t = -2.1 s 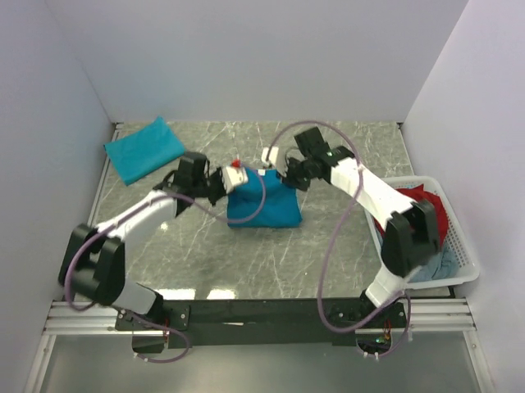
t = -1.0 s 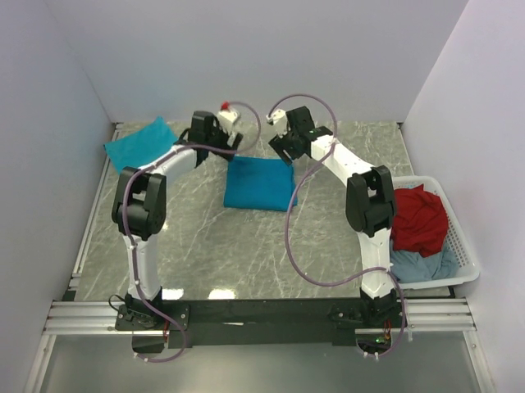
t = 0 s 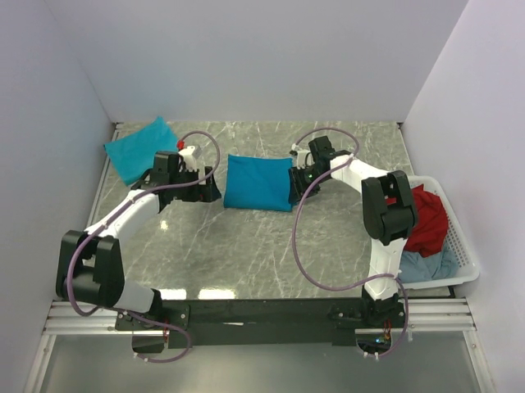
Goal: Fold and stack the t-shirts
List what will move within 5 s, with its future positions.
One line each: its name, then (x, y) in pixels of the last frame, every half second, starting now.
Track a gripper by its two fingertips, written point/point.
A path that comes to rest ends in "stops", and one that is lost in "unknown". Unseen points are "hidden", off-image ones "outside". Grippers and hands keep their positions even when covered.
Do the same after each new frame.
blue t-shirt: (260, 183) (260, 183) (263, 183) (263, 183) (263, 184) (262, 185) (262, 186) (262, 187) (259, 189) (226, 184) (192, 166)
robot's left gripper: (198, 194)/(220, 196) (205, 198)/(226, 198) (213, 190)/(233, 184) (211, 192)/(231, 186) (210, 195)/(230, 189) (210, 196)/(231, 190) (220, 182)/(239, 174) (230, 172)/(246, 166) (247, 178)/(247, 178) (195, 167)/(195, 167) (171, 143)/(171, 143)
robot's right gripper: (290, 201)/(295, 200) (291, 201)/(291, 201) (297, 196)/(302, 194) (291, 185)/(300, 184) (290, 191)/(298, 191) (284, 194)/(286, 194) (291, 198)/(291, 198) (300, 187)/(309, 187) (315, 171)/(324, 170) (315, 177)/(324, 176) (314, 179)/(323, 178)

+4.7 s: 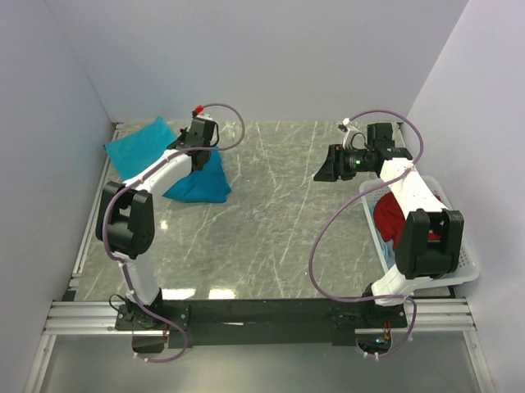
blue t-shirt: (199, 177) (186, 156) (173, 135) (168, 135) (162, 135) (156, 139) (153, 141) (149, 135) (145, 131) (145, 139) (141, 142)
robot's left gripper: (180, 154)/(180, 154) (173, 121)/(173, 121) (163, 103)/(163, 103) (157, 100)/(157, 100) (149, 113)/(149, 113) (132, 129)/(132, 129) (125, 135)/(125, 135) (126, 119)/(126, 119) (131, 109)/(131, 109) (134, 125)/(134, 125) (114, 135)/(114, 135)

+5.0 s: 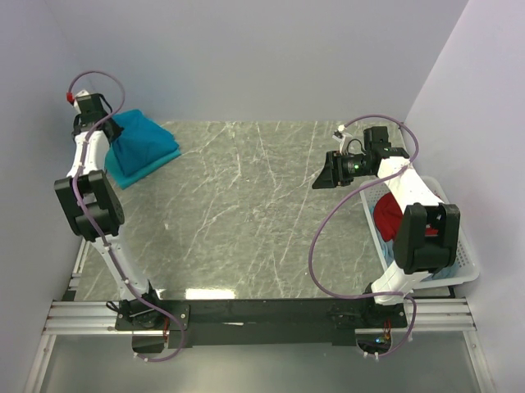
blue t-shirt: (141, 142) (137, 146) (135, 148) (133, 147) (130, 146) (128, 144) (128, 144) (128, 145) (132, 150) (135, 155) (139, 160)
turquoise t-shirt: (139, 154) (139, 154) (139, 155) (139, 155) (138, 156) (138, 156) (138, 157) (138, 158) (138, 160) (139, 162) (139, 165)
robot's left gripper: (116, 134)/(116, 134) (91, 148)/(109, 135) (102, 127)/(118, 118) (156, 144)/(174, 145) (151, 142)/(169, 147) (154, 143)/(162, 146) (158, 145)/(158, 145) (158, 144)/(158, 144) (158, 154)/(158, 154) (155, 171)/(166, 173) (116, 158)/(135, 149)

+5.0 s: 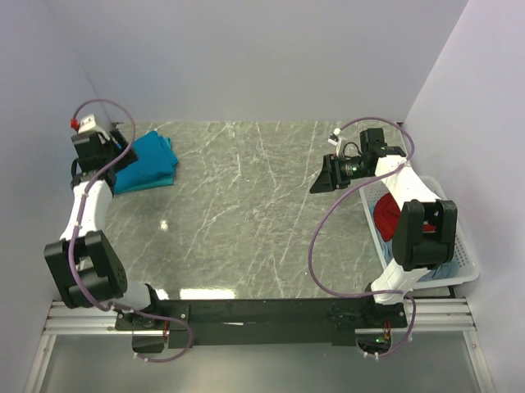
robot's left gripper: (117, 161)/(135, 151) (122, 195)/(131, 181) (119, 194)/(126, 182) (117, 184)/(122, 177) (112, 174)/(122, 165) (140, 145)/(143, 143) (150, 142)/(157, 138) (155, 142)/(163, 138) stops

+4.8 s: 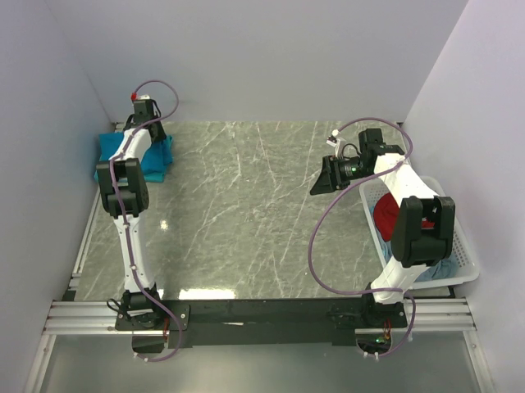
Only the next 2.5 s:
robot's left gripper: (154, 140)/(161, 138) (157, 138)/(158, 138) (164, 136)/(164, 136) (159, 134)/(171, 132) (137, 123)/(163, 115) (148, 172)/(173, 168)
robot's right gripper: (310, 193)/(317, 191) (310, 193)/(317, 191) (310, 193)/(317, 191) (310, 193)/(317, 191) (317, 188)/(328, 184) (361, 163)/(385, 159)

